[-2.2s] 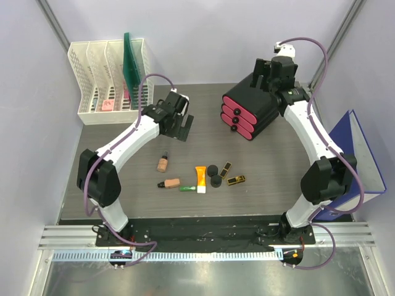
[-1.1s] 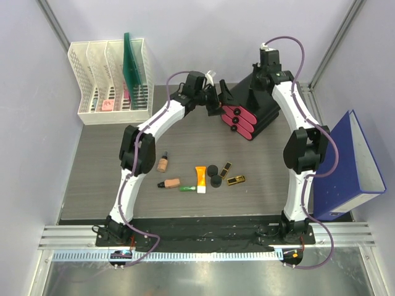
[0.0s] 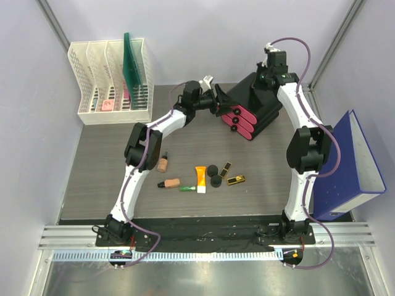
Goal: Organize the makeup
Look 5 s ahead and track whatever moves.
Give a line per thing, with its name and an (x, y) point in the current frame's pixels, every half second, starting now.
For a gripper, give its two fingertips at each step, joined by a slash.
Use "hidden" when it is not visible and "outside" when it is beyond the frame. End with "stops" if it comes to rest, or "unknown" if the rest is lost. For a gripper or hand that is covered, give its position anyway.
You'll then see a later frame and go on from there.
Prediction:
pink drawer with black knob: (246, 103) (247, 103) (244, 107) (240, 113) (237, 116) stops
foundation pump bottle: (163, 163) (163, 163) (163, 163) (163, 163) (163, 163) (163, 163) (163, 163) (163, 163) (161, 163) (177, 145) (213, 118)
robot's left gripper: (235, 110)/(238, 105) (240, 114)/(242, 111) (239, 116)/(240, 113) (230, 126)/(231, 124) (225, 133)/(231, 128) (209, 130)/(221, 128) (167, 153)/(187, 151) (148, 163)/(168, 160) (156, 166)/(166, 165) (172, 152)/(177, 152) (217, 115)/(222, 113)

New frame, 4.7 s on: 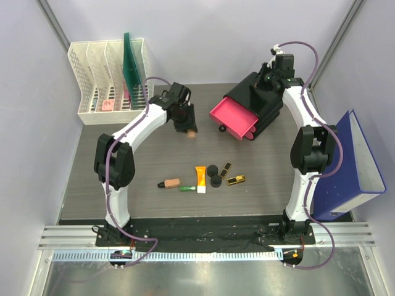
foundation pump bottle: (191, 129) (233, 107) (242, 116) (247, 121) (240, 128) stops
robot's left gripper: (191, 132)/(197, 131) (235, 108)/(239, 106) (245, 118)/(249, 116) (244, 120)/(251, 116) (243, 110)/(252, 105) (192, 126)/(207, 125) (162, 165)/(179, 168) (161, 174)/(176, 180) (165, 175)/(177, 184) (169, 179)/(178, 186) (170, 182)/(175, 185)

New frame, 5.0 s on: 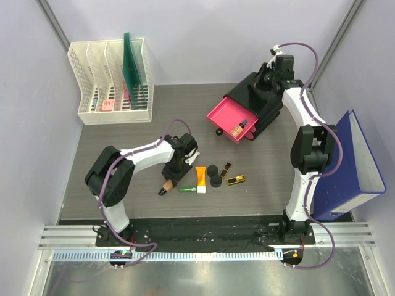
beige foundation tube with black cap: (167, 186) (192, 151) (218, 118) (228, 117) (232, 120) stops
orange tube with white cap: (201, 179) (201, 179) (201, 179) (201, 179) (201, 179) (201, 179) (201, 179) (201, 179) (201, 179) (199, 178) (209, 152)
green lip balm stick: (188, 189) (188, 189) (188, 189) (188, 189) (188, 189) (188, 189) (188, 189) (188, 189) (188, 189) (185, 188) (184, 181)
robot's left gripper: (170, 182)/(175, 185) (195, 145)/(200, 148) (223, 112)/(229, 114) (232, 109)/(237, 110) (233, 113)/(238, 115) (229, 104)/(246, 109) (191, 122)/(209, 121) (192, 166)/(205, 163) (200, 170)/(207, 167) (202, 168)/(202, 168) (206, 107)/(206, 107)

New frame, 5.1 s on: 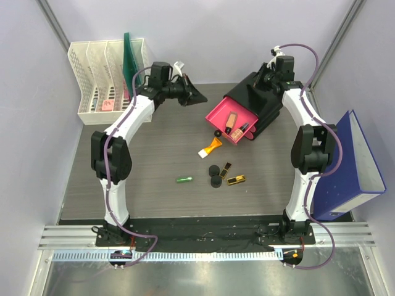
foundation pump bottle: (239, 131) (239, 131) (239, 131) (240, 132) (241, 133) (242, 133) (241, 131) (247, 125) stops
beige foundation tube with black cap: (231, 122) (231, 122) (231, 122) (231, 123) (232, 125) (233, 126) (233, 122) (238, 116) stops
orange tube with white cap: (210, 147) (210, 147) (210, 147) (209, 148) (207, 150) (207, 151) (208, 145) (208, 133) (199, 118) (218, 93) (231, 103)
green lip balm stick: (184, 179) (183, 173) (183, 170) (184, 172) (184, 176) (184, 179) (184, 180) (184, 178) (184, 175) stops
robot's left gripper: (208, 100)/(208, 100) (197, 125)/(205, 120) (198, 148)/(208, 147) (202, 148)/(212, 148) (206, 154)/(210, 154) (206, 153)/(208, 154) (208, 147)/(210, 147) (208, 144)/(209, 144) (198, 123)/(200, 123) (219, 96)/(221, 96) (232, 105)/(234, 105)

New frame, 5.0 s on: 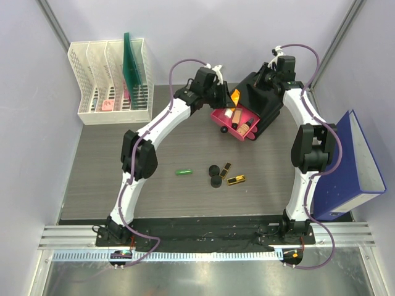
orange tube with white cap: (232, 104) (231, 109) (228, 111) (226, 110) (229, 107) (228, 107) (228, 108) (228, 110) (227, 111) stops
robot's left gripper: (233, 106)/(235, 106) (229, 111)/(237, 110) (224, 110)/(236, 109) (226, 104)/(229, 104) (229, 101)/(229, 101) (229, 103)/(229, 103) (229, 103)/(229, 103) (229, 104)/(229, 104) (228, 106)/(228, 106) (228, 106)/(228, 106) (223, 113)/(234, 111)

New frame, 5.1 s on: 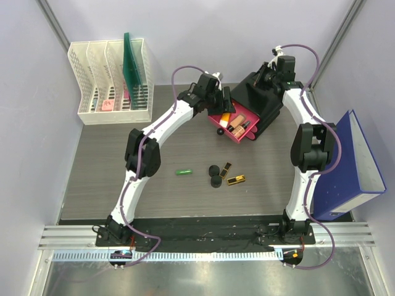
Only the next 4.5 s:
pink drawer with black knob: (233, 120) (233, 120) (233, 120) (234, 120) (237, 118) (242, 112) (248, 105) (250, 104) (254, 105) (257, 105)
foundation pump bottle: (241, 129) (241, 129) (241, 129) (241, 129) (245, 126) (249, 123) hidden hidden hidden hidden
beige foundation tube with black cap: (237, 122) (237, 122) (237, 122) (237, 122) (240, 120) (243, 117) hidden hidden hidden hidden
robot's left gripper: (223, 113)/(235, 111) (225, 105)/(237, 103) (215, 109)/(215, 109) (213, 134)/(213, 134) (223, 136)/(223, 136) (231, 122)/(231, 122) (240, 116)/(240, 116) (243, 116)/(243, 116) (235, 118)/(241, 113) (240, 119)/(240, 119)

